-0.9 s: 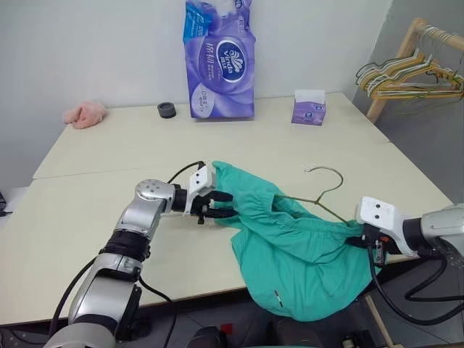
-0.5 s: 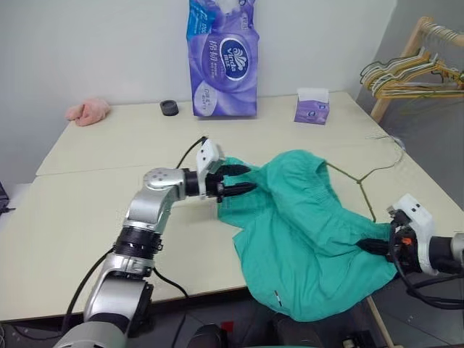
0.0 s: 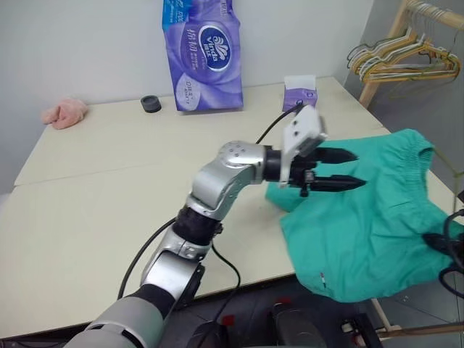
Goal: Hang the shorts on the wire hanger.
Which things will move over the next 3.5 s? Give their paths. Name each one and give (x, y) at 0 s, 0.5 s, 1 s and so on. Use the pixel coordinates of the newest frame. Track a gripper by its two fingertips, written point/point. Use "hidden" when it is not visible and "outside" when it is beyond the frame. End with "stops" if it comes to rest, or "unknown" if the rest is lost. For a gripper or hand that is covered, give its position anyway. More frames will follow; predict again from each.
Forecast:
green shorts: (371, 217) (444, 184) (450, 187) (453, 191) (453, 194) (453, 195) (455, 196) (458, 221)
left gripper: (358, 157)/(367, 182) (421, 130)/(431, 160) (439, 95)/(449, 128) (454, 80)/(461, 114) (460, 79)/(463, 114) (463, 83)/(463, 119) (368, 107)/(375, 133) (267, 135)/(281, 149)
right gripper: (422, 237)/(423, 235) outside outside outside outside outside outside (332, 144)/(368, 132)

